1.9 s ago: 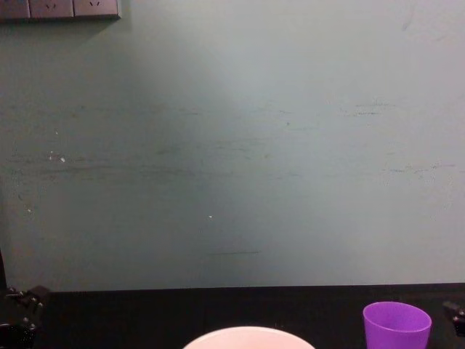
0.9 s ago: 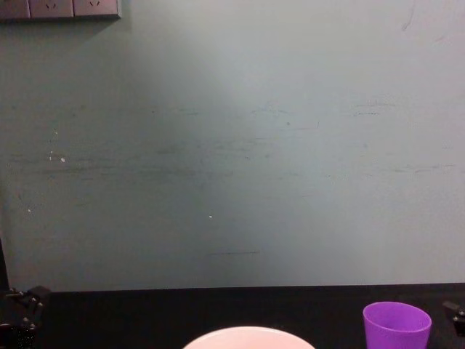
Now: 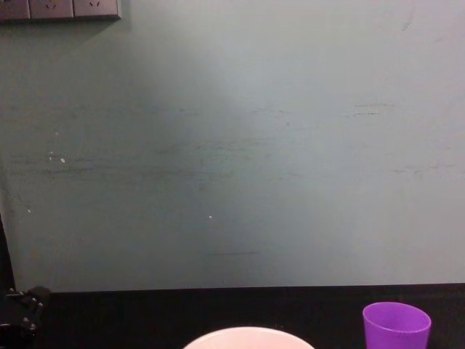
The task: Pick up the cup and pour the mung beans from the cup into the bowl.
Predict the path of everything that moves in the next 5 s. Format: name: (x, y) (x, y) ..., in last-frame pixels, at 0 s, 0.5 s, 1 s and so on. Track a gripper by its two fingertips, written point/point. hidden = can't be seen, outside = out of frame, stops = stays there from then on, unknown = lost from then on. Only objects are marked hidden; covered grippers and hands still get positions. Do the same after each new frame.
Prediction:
purple plastic cup: (395, 341) (395, 341) (395, 341) (396, 341) (395, 341) (393, 340) (390, 340) (389, 340) (389, 340) (390, 328) (398, 268)
robot's right gripper: outside outside/(453, 343) (382, 344)/(430, 323) (368, 341)/(415, 320) (358, 334)/(405, 314) (350, 337)/(397, 316) (352, 337)/(395, 318) (355, 334)/(390, 319) (355, 334)/(390, 319) (356, 334)/(390, 319) (363, 296)/(399, 284)

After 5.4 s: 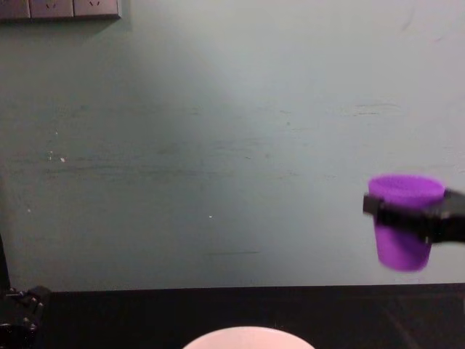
purple plastic cup: (405, 220) (418, 143) (422, 126) stops
robot's right gripper: (367, 207)/(403, 196) (381, 123)/(417, 118) (386, 104)/(420, 101) stops

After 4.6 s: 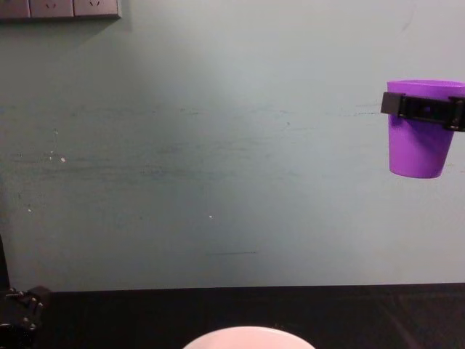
purple plastic cup: (422, 127) (422, 127) (422, 127) (422, 127) (422, 127) (422, 127) (422, 127) (422, 127) (422, 127) (422, 127) (407, 137)

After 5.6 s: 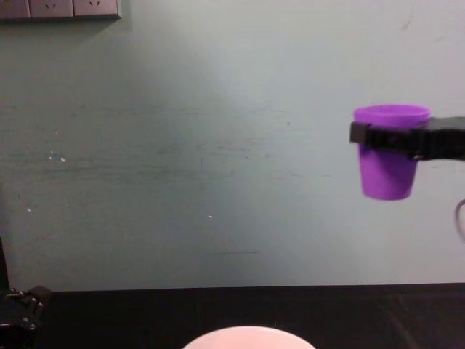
purple plastic cup: (389, 150) (339, 196) (328, 227) (325, 239) (318, 246) (307, 261) (305, 277) (304, 287) (303, 289) (302, 285) (300, 282)
mung beans: hidden hidden hidden hidden hidden hidden (311, 285) (296, 308) (293, 315) (287, 322) (280, 331)
robot's right gripper: (354, 133)/(387, 124) (304, 192)/(333, 169) (297, 240)/(316, 200) (306, 268)/(313, 217) (301, 275)/(303, 221) (293, 289)/(289, 232) (294, 306)/(282, 248) (294, 316)/(277, 260) (295, 320)/(275, 266) (294, 312)/(271, 261) (295, 310)/(268, 262)

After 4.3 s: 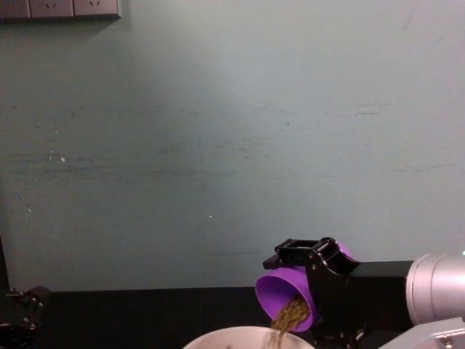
purple plastic cup: (302, 287) (301, 282) (299, 282) (332, 247) (380, 231) (399, 238) (397, 242) (399, 265) (400, 303) (396, 332) (392, 343)
mung beans: (291, 316) (280, 331) hidden hidden hidden hidden hidden hidden hidden hidden hidden
robot's right gripper: (294, 316)/(272, 264) (294, 311)/(269, 261) (295, 311)/(266, 264) (304, 272)/(293, 216) (353, 246)/(374, 199) (365, 245)/(392, 211) (364, 244)/(391, 211) (366, 245)/(393, 227) (367, 291)/(393, 272) (365, 326)/(391, 306) (359, 342)/(385, 321)

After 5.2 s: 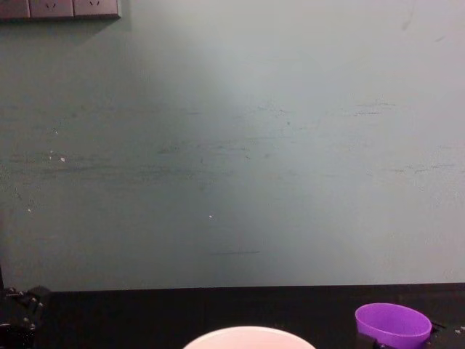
robot's right gripper: (359, 343)/(385, 321) (360, 342)/(386, 320) (360, 342)/(387, 320) (360, 341)/(387, 320) (358, 345)/(390, 318) (357, 346)/(393, 317) (357, 317)/(393, 290) (380, 242)/(425, 228) (428, 226)/outside (457, 246)/outside (464, 260)/outside

